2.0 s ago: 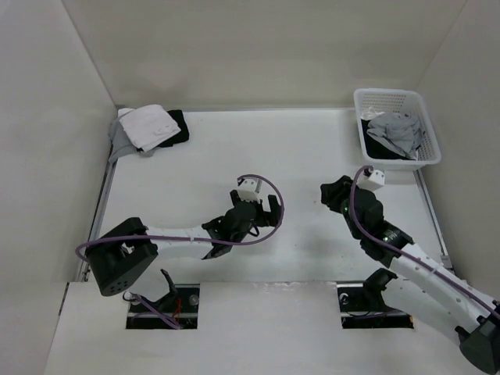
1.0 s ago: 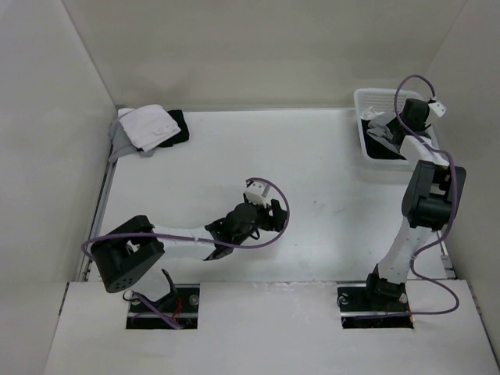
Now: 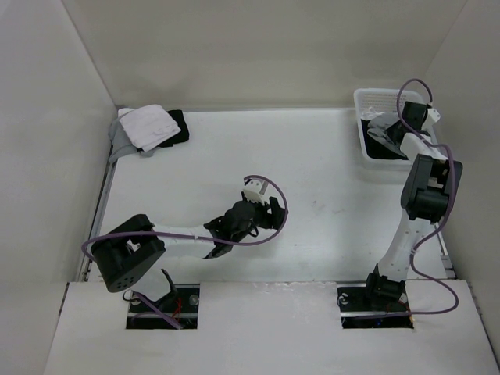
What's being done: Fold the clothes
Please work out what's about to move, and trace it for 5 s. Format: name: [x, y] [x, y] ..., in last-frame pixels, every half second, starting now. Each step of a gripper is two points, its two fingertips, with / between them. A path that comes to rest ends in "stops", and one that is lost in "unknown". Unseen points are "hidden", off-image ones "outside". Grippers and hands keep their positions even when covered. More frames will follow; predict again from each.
gray tank top: [395, 134] [372, 99] [283, 181] [264, 220] [264, 220] [264, 220] [264, 220] [262, 219] [256, 221] stops
robot's left gripper: [271, 205]/[287, 210] [261, 199]/[277, 202] [191, 176]/[206, 167] [216, 204]/[235, 201] [259, 166]/[278, 168] [285, 168]/[295, 171] [283, 173]/[284, 173] [249, 168]/[251, 168] [212, 182]/[214, 181] [209, 207]/[210, 206] [212, 210]/[214, 210]
robot's right gripper: [394, 134]/[394, 134] [372, 63]/[372, 63] [271, 210]/[279, 208] [312, 199]/[314, 200] [326, 180]/[332, 184] [325, 174]/[332, 178] [324, 175]/[331, 179] [310, 170]/[318, 174] [309, 165]/[317, 169] [278, 163]/[287, 166] [271, 163]/[280, 165]

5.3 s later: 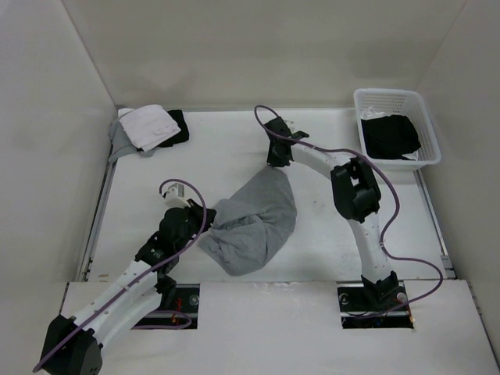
gray tank top: [252, 223] [250, 212] [251, 113] [251, 123] [251, 171] [249, 153] [248, 109] [254, 150] [251, 190] [250, 182] [252, 169]
robot's left gripper: [213, 210]/[214, 210] [211, 191]/[212, 191] [173, 75]/[174, 73] [174, 122]/[176, 121] [129, 96]/[131, 96] [185, 93]/[186, 92] [155, 41]/[157, 40] [194, 166]/[195, 165] [189, 206]/[190, 205] [197, 139]/[199, 138] [203, 126]/[212, 119]
robot's right gripper: [274, 165]/[274, 165] [280, 151]/[280, 151] [318, 29]/[318, 29] [315, 145]/[315, 145] [410, 104]/[410, 104] [306, 87]/[306, 87] [334, 17]/[334, 17] [306, 181]/[306, 181] [296, 251]/[296, 251] [310, 159]/[310, 159] [307, 132]/[312, 134]

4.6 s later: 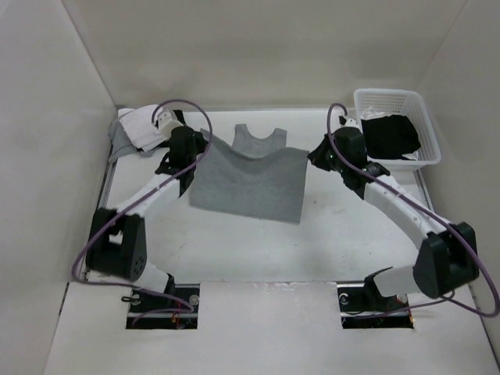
gray tank top: [250, 178] [253, 167] [253, 167] [253, 167] [253, 167] [252, 172] [243, 213] [244, 229] [248, 206] [248, 198] [248, 198]
robot's left gripper: [198, 135]/[200, 133] [203, 127]/[212, 120] [197, 179]/[206, 173] [194, 196]/[200, 191] [198, 190]/[200, 187] [195, 187]/[197, 186] [161, 175]/[163, 174] [187, 180]/[189, 179] [200, 150]/[201, 148] [191, 174]/[192, 172] [179, 197]/[183, 193]
robot's right gripper: [309, 155]/[309, 155] [307, 133]/[313, 137] [299, 194]/[303, 196] [299, 200]/[305, 203] [296, 204]/[301, 207] [297, 206]/[297, 206] [326, 204]/[326, 204] [319, 186]/[319, 186] [305, 157]/[305, 157] [306, 181]/[306, 181] [299, 224]/[306, 225]

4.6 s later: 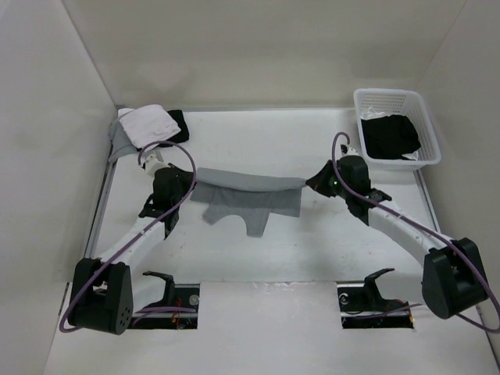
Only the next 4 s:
gray tank top: [248, 197] [248, 198] [247, 199] [247, 201] [252, 201] [239, 197] stops
robot's left gripper: [191, 174]/[192, 173] [179, 197]/[183, 193] [227, 194]/[233, 191] [227, 206]/[233, 203] [222, 193]/[228, 190] [192, 184]/[199, 179] [209, 194]/[218, 189] [199, 192]/[214, 182] [200, 199]/[220, 186]
robot's right gripper: [306, 181]/[306, 181] [299, 224]/[306, 225] [295, 204]/[303, 208] [294, 208]/[294, 208] [290, 195]/[290, 195] [217, 176]/[225, 177] [244, 186]/[244, 186] [264, 228]/[272, 227] [281, 220]/[301, 220]

